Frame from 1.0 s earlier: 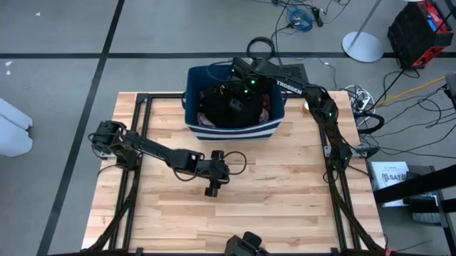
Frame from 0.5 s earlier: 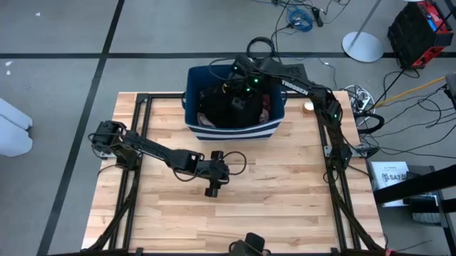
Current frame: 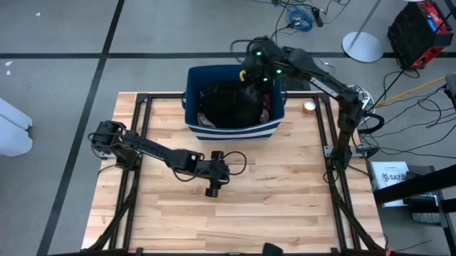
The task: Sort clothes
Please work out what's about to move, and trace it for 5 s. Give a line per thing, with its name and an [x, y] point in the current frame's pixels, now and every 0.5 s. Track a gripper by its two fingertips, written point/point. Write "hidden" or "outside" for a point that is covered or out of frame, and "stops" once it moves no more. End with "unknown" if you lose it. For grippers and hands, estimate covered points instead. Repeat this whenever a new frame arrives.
robot's left gripper: [228, 171]/[227, 182] [232, 162]/[231, 175] [220, 138]/[222, 152] [197, 127]/[198, 141] [193, 136]/[195, 148] [188, 140]/[190, 151] [184, 141]/[185, 151] stops
robot's right gripper: [237, 94]/[241, 84] [259, 94]/[262, 81] [281, 116]/[280, 101] [283, 128]/[282, 113] [272, 141]/[270, 129] [272, 147]/[270, 136] [275, 149]/[273, 139] [275, 150]/[273, 139] [273, 153]/[272, 142] [275, 154]/[274, 143] [276, 158]/[276, 146]

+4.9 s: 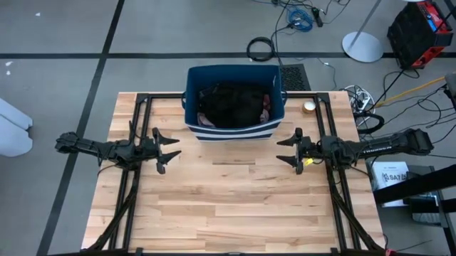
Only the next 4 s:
robot's right gripper: [276, 155]/[276, 143] [278, 163]/[277, 150] [286, 155]/[285, 142] stops

